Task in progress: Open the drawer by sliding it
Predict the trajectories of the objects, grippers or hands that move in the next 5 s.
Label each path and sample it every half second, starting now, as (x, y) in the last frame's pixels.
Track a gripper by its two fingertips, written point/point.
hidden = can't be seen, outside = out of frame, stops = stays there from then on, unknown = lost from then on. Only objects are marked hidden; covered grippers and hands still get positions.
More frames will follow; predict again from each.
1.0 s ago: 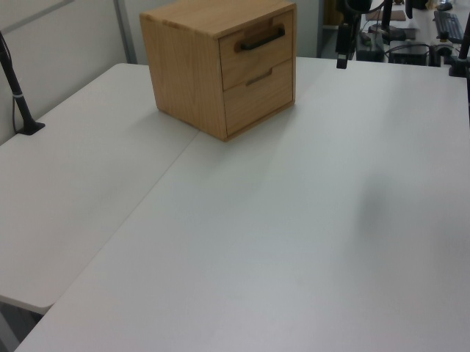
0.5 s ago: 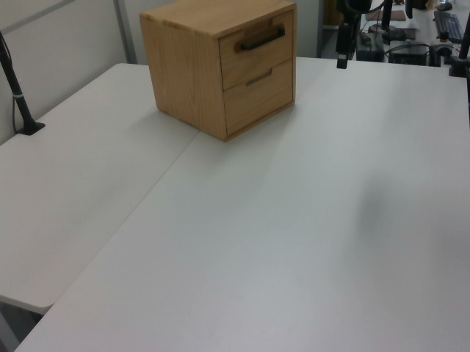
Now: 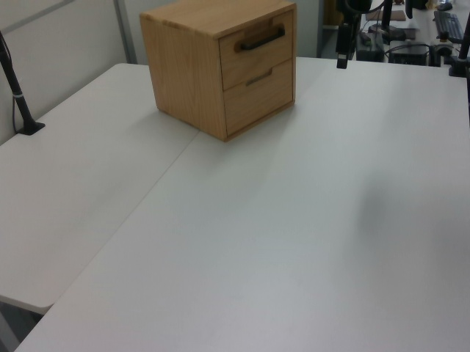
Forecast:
wooden drawer with black handle: (231, 42) (231, 42) (231, 42) (231, 42) (231, 42) (231, 42) (231, 42) (231, 42) (231, 42) (233, 43) (250, 48)
gripper: (349, 53)/(342, 68) (349, 53)/(342, 68) (352, 53)/(340, 68) (327, 61)/(296, 61) (305, 54)/(277, 41) (280, 47)/(262, 32) (270, 48)/(257, 35) (266, 46)/(257, 38) (264, 47)/(260, 43) (268, 48)/(263, 43) (291, 53)/(285, 51)

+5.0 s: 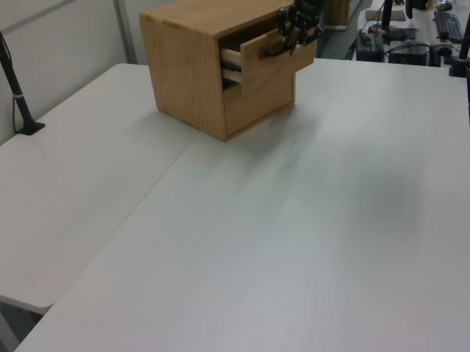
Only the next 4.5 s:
wooden drawer with black handle: (250, 48) (262, 52) (271, 55) (280, 58) (287, 60) stops
gripper: (290, 53)/(284, 50) (305, 57)/(299, 55) (316, 59)/(309, 58) (327, 61)/(320, 60) (340, 62)/(323, 62) (353, 48)/(319, 49) (352, 35)/(326, 40) (342, 45)/(332, 58) (341, 49)/(338, 64) (350, 51)/(345, 65)

